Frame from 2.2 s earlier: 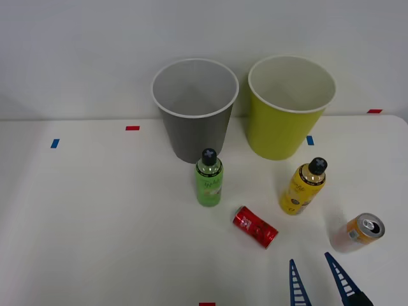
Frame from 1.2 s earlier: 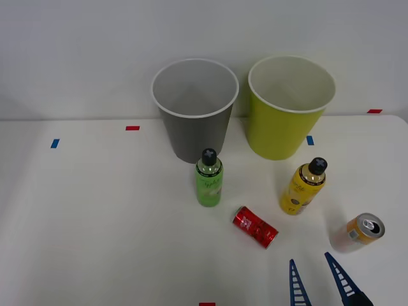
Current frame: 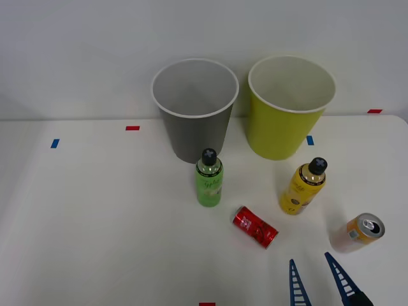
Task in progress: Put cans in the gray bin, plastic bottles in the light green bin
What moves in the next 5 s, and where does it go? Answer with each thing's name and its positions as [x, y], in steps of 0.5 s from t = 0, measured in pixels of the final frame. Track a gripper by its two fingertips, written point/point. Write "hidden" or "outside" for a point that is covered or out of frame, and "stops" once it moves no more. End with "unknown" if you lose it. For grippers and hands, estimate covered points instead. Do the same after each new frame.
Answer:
robot's right gripper: [294, 262]/[325, 256] [294, 262]/[325, 256] [294, 262]/[325, 256] [294, 262]/[325, 256] [294, 264]/[325, 258] [298, 267]/[332, 259] [326, 256]/[382, 257] [341, 256]/[396, 260] [336, 234]/[387, 238] [335, 217]/[384, 220] [336, 217]/[385, 219]

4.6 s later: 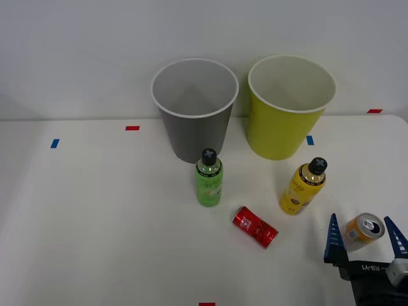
orange can with pink wrap: [358, 233] [358, 233] [360, 233] [361, 232] [362, 230] [375, 231] [383, 207] [347, 161] [297, 110] [252, 66] [224, 47]
robot's right gripper: [336, 217]/[385, 220] [336, 216]/[385, 219] [338, 215]/[385, 218] [351, 216]/[371, 217] [361, 213]/[362, 213] [374, 215]/[375, 215] [385, 189]/[387, 189] [363, 132]/[364, 132] [299, 80]/[300, 80] [250, 42]/[251, 42] [213, 21]/[214, 21]

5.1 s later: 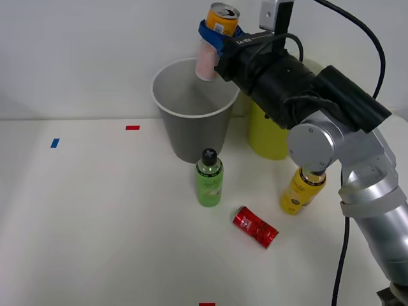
orange can with pink wrap: [216, 42] [204, 44] [201, 41] [196, 114] [199, 125] [196, 126] stops
robot's right gripper: [209, 21]/[210, 21] [196, 24]/[197, 24] [190, 23]/[203, 21] [182, 23]/[213, 21] [195, 20]/[227, 19] [269, 26]/[301, 28] [370, 81]/outside [402, 138]/outside [390, 188]/outside [372, 206]/outside [349, 228]/[381, 235]

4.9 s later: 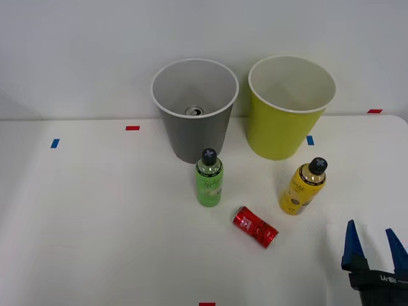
robot's right gripper: [353, 225]/[386, 232] [323, 233]/[357, 233] [318, 238]/[350, 238] [316, 242]/[351, 240] [332, 255]/[370, 255] [340, 263]/[380, 266] stops

